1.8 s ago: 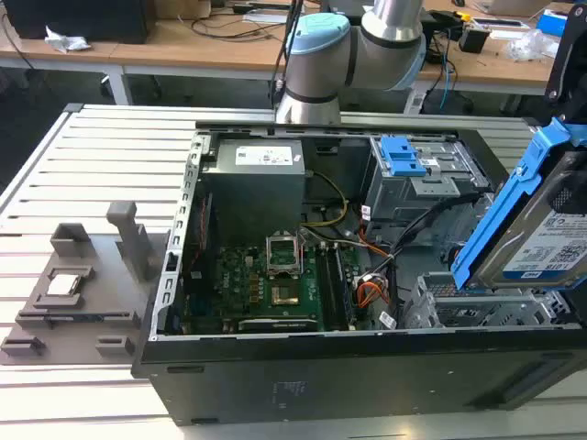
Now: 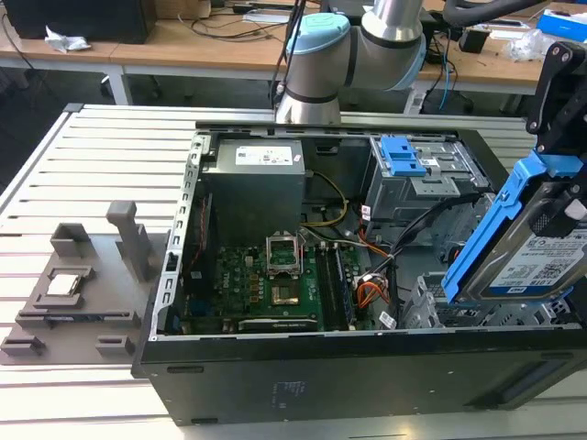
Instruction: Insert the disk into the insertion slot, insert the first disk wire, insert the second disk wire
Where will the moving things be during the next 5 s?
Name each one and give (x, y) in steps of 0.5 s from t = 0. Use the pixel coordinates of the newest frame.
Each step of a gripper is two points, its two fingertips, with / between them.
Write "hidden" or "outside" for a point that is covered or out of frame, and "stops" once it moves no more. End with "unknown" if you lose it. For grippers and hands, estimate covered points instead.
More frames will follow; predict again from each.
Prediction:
hard disk in blue caddy: (547, 233) (544, 235) (542, 239) (539, 243) (535, 247) (532, 250) (529, 248) (527, 245) (525, 241) (523, 237) (525, 233)
gripper: (531, 198)/(550, 224) (528, 202)/(547, 228) (525, 207)/(543, 232) (523, 210)/(541, 235) (520, 214)/(537, 239) (517, 219)/(533, 244) (516, 214)/(533, 240) (514, 211)/(531, 236) (511, 205)/(526, 230) (508, 205)/(522, 230) (509, 201)/(523, 225)

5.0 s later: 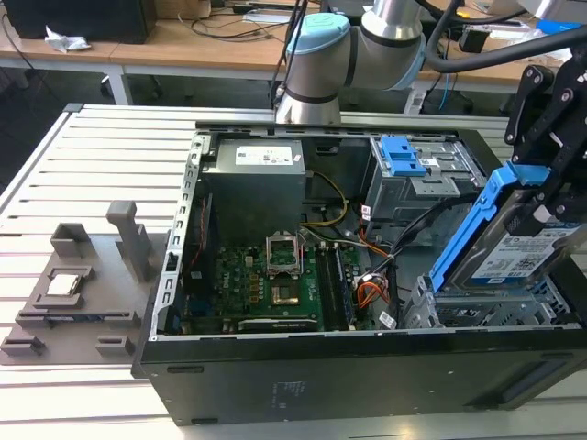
hard disk in blue caddy: (525, 233) (523, 234) (520, 235) (516, 236) (513, 240) (511, 243) (509, 246) (507, 248) (506, 250) (504, 252) (498, 261)
gripper: (509, 201)/(523, 225) (507, 203)/(522, 227) (503, 203)/(517, 227) (501, 205)/(515, 229) (498, 210)/(511, 234) (496, 212)/(510, 236) (495, 214)/(509, 238) (493, 217)/(506, 240) (491, 221)/(504, 244) stops

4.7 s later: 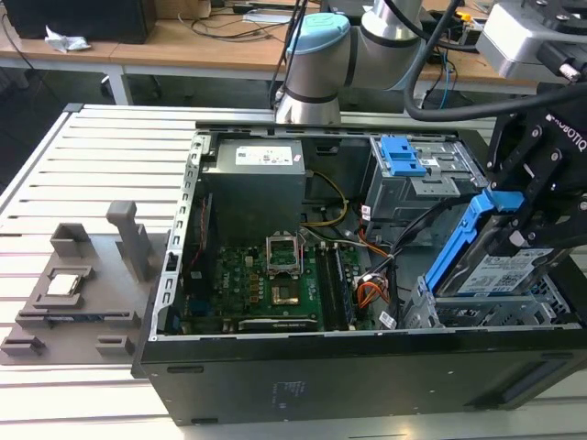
hard disk in blue caddy: (504, 253) (493, 267) (483, 280) (473, 294) (463, 307) stops
gripper: (490, 222)/(503, 245) (489, 218)/(505, 248) (493, 227)/(500, 240) (496, 233)/(496, 234) (496, 234)/(496, 234) (502, 232)/(502, 233) (513, 231)/(513, 232) (509, 239)/(510, 239) (506, 245)/(506, 246) (506, 250)/(507, 251) (509, 257)/(509, 258)

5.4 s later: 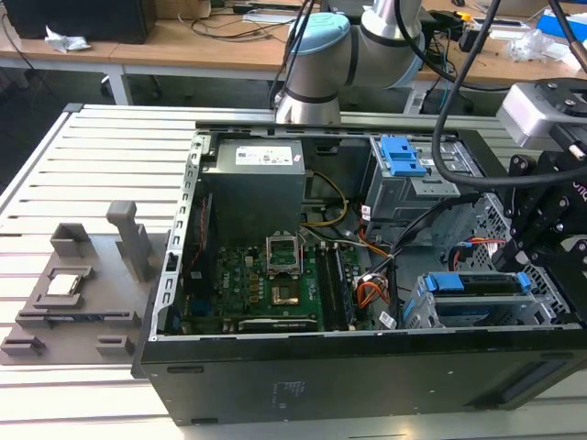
gripper: (510, 261)/(510, 261) (510, 261)/(510, 261) (510, 261)/(510, 261) (509, 259)/(511, 262) (505, 253)/(515, 269) (505, 252)/(516, 269) (504, 253)/(518, 269) (505, 248)/(519, 264) (506, 243)/(521, 258) (507, 239)/(522, 254) (510, 235)/(525, 249)

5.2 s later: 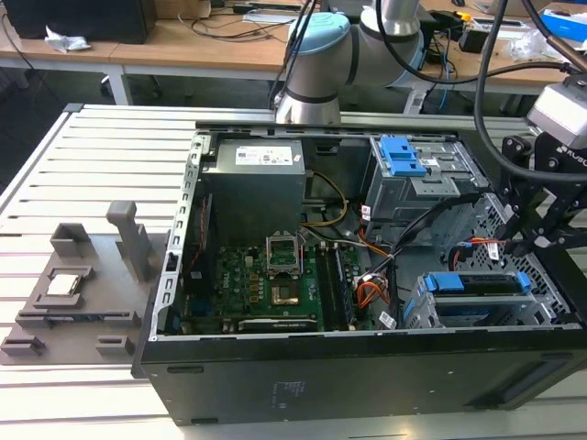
multicolored disk power cable: (479, 245) (479, 245) (479, 245) (479, 245) (479, 245) (479, 245) (479, 245) (479, 245) (471, 244) (464, 244) (462, 242)
gripper: (510, 231)/(525, 245) (509, 226)/(524, 239) (511, 229)/(526, 242) (509, 229)/(524, 242) (509, 232)/(524, 244) (508, 235)/(523, 247) (509, 236)/(524, 248) (514, 240)/(519, 244) (512, 240)/(517, 244) (496, 241)/(500, 245) (495, 241)/(500, 245)

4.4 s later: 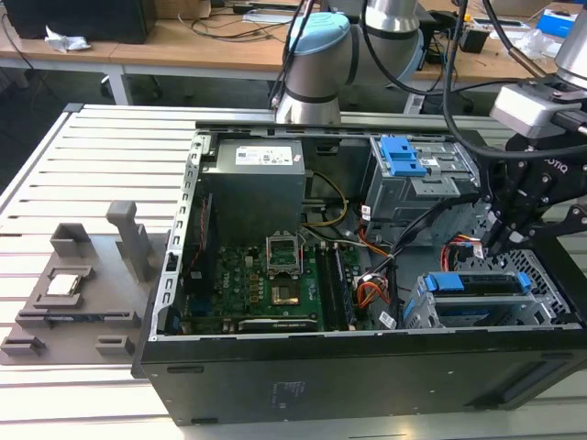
multicolored disk power cable: (464, 244) (463, 243) (461, 241) (460, 240) (458, 239) (459, 240) (462, 243) (467, 248) (471, 252) (475, 255) (477, 258)
gripper: (498, 241)/(503, 245) (495, 241)/(500, 245) (494, 241)/(498, 245) (491, 239)/(495, 243) (487, 233)/(490, 237) (485, 230)/(488, 235) (492, 241)/(495, 246) (499, 254)/(502, 258) (502, 260)/(506, 265) (506, 266)/(510, 271) (509, 272)/(513, 277)

